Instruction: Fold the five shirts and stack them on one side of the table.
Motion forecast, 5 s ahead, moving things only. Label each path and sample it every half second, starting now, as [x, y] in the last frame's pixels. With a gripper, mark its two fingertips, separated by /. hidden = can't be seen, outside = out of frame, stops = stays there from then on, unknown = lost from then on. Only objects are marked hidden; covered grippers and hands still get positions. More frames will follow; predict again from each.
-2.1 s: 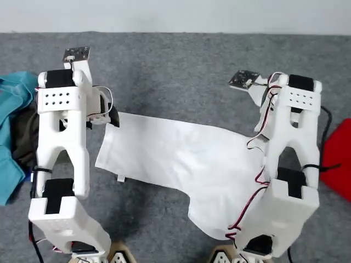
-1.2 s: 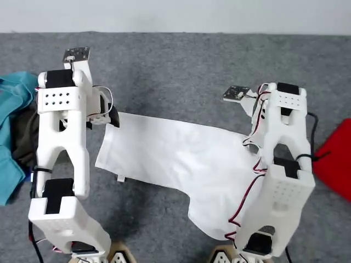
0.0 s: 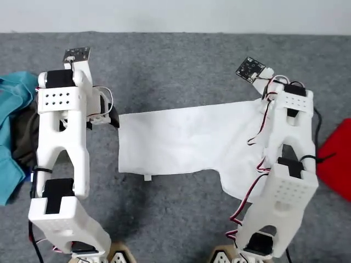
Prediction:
left gripper: [118, 128]/[91, 129] [127, 139]/[100, 139] [131, 140]/[105, 139] [136, 141]/[109, 139] stops
right gripper: [271, 118]/[278, 114] [276, 104]/[283, 99] [279, 135]/[284, 129] [281, 165]/[286, 158] [279, 187]/[283, 180] [273, 190]/[277, 183] [275, 179]/[278, 174] [274, 161]/[277, 156] [266, 140]/[270, 136] [265, 132]/[269, 127] [268, 144]/[272, 138]

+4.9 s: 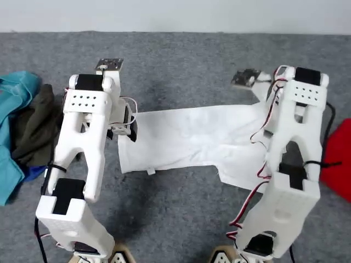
white shirt: [208, 143] [208, 143] [208, 143] [208, 147] [208, 148] [208, 148] [208, 148] [209, 151] [209, 154] stops
left gripper: [135, 142]/[112, 140] [135, 142]/[112, 140] [135, 142]/[112, 140] [135, 142]/[112, 140] [135, 142]/[112, 140] [135, 142]/[112, 140] [135, 146]/[112, 144] [134, 149]/[112, 146] stops
right gripper: [267, 136]/[271, 131] [272, 176]/[276, 168] [267, 193]/[275, 178] [265, 199]/[272, 185] [267, 199]/[273, 184] [266, 190]/[270, 203] [264, 187]/[265, 205] [261, 193]/[262, 207] [268, 203]/[268, 215] [268, 212]/[267, 226] [262, 221]/[259, 236]

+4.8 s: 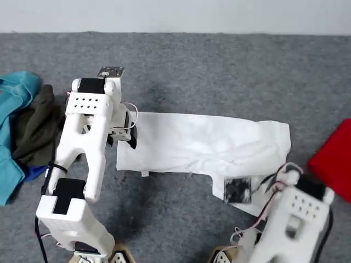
white shirt: [209, 154] [209, 154] [209, 154] [208, 152] [207, 151] [206, 148] [206, 142] stops
left gripper: [134, 149]/[112, 146] [134, 149]/[112, 146] [134, 149]/[112, 146] [134, 149]/[112, 146] [134, 149]/[112, 146] [134, 149]/[112, 146] [136, 149]/[114, 147] [143, 151]/[119, 148] [143, 148]/[115, 151] [143, 162]/[118, 161] [139, 153]/[135, 153]
right gripper: [263, 219]/[262, 233] [259, 226]/[256, 241] [262, 219]/[260, 225] [263, 198]/[262, 204] [264, 178]/[264, 182] [265, 157]/[266, 161] [267, 137]/[270, 140] [271, 124]/[275, 126] [280, 118]/[293, 117] [297, 118]/[312, 119] [341, 141]/[350, 146]

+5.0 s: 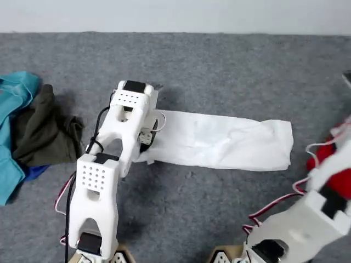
white shirt: [208, 141] [236, 141] [247, 138] [246, 140] [246, 141] [246, 142] [246, 142] [246, 142] [249, 136] [265, 138] [268, 139]
left gripper: [139, 153]/[135, 153] [206, 140]/[202, 138] [250, 148]/[246, 144] [214, 135]/[210, 132] [179, 122]/[175, 120] [150, 113]/[145, 112] [144, 122]/[140, 121] [138, 131]/[134, 130] [134, 151]/[131, 149] [134, 156]/[131, 154] [134, 156]/[131, 154]
right gripper: [341, 141]/[350, 146] outside outside outside outside [261, 140]/[281, 135] [262, 143]/[276, 139] [263, 145]/[270, 143] [273, 130]/[278, 128] [295, 133]/[300, 132] [291, 138]/[299, 136]

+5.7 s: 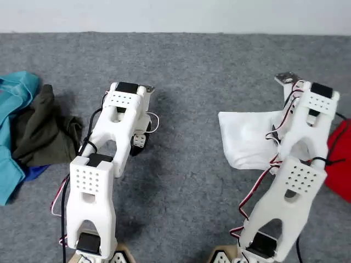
white shirt: [265, 141] [266, 138] [295, 130] [349, 138] [350, 148] [350, 153] [350, 154] [350, 155] [349, 157] [346, 161] [346, 162]
right gripper: [275, 141]/[287, 140] [279, 137]/[284, 135] [307, 127]/[312, 126] outside outside [336, 145]/[349, 148] [334, 151]/[347, 154] [332, 159]/[346, 161] [330, 162]/[336, 164] [325, 166]/[330, 167] [325, 164]/[330, 165]

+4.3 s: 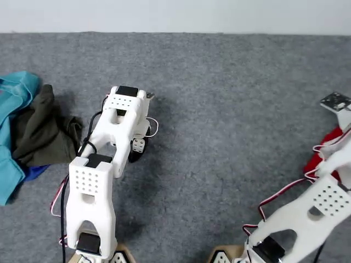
teal shirt: [9, 131] [9, 131] [9, 131] [9, 131] [9, 131] [9, 131] [9, 131] [8, 130] [7, 126] [4, 113] [29, 90]
left gripper: [132, 162]/[128, 161] [132, 162]/[128, 161] [132, 162]/[128, 161] [116, 158]/[111, 158] [78, 146]/[66, 152] [40, 135]/[22, 146] [20, 122]/[1, 137] outside outside outside [77, 104]/[70, 103]
right gripper: [326, 168]/[331, 168] [325, 164]/[330, 165] outside outside outside [261, 133]/[264, 131] [261, 133]/[264, 131] [265, 134]/[269, 132] [277, 137]/[281, 136] [282, 139]/[286, 137] [282, 139]/[286, 138]

